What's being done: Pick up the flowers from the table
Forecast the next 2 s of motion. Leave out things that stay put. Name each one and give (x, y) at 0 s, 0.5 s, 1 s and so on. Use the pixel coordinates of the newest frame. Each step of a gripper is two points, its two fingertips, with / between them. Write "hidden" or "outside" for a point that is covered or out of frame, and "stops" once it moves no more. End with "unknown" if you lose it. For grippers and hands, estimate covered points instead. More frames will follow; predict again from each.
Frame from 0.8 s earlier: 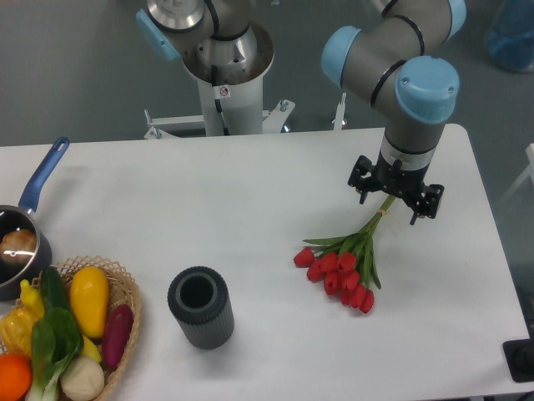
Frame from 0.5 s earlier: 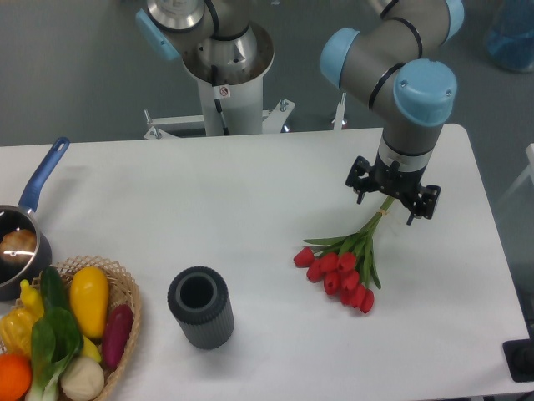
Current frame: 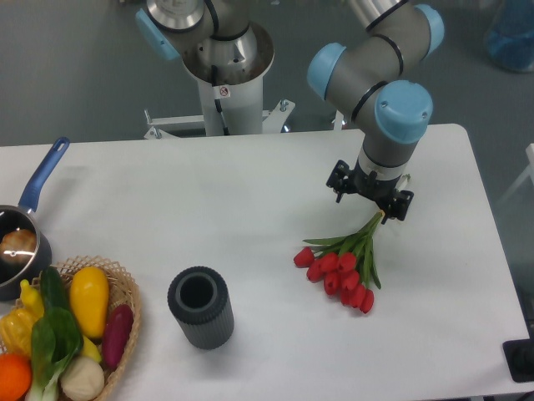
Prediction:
bunch of red tulips: (348, 260) (348, 260) (348, 260) (345, 259) (362, 261)
gripper: (380, 219)/(339, 199) (384, 240)/(343, 221) (370, 256)/(332, 234) (349, 250)/(349, 249) (370, 248)/(370, 248)

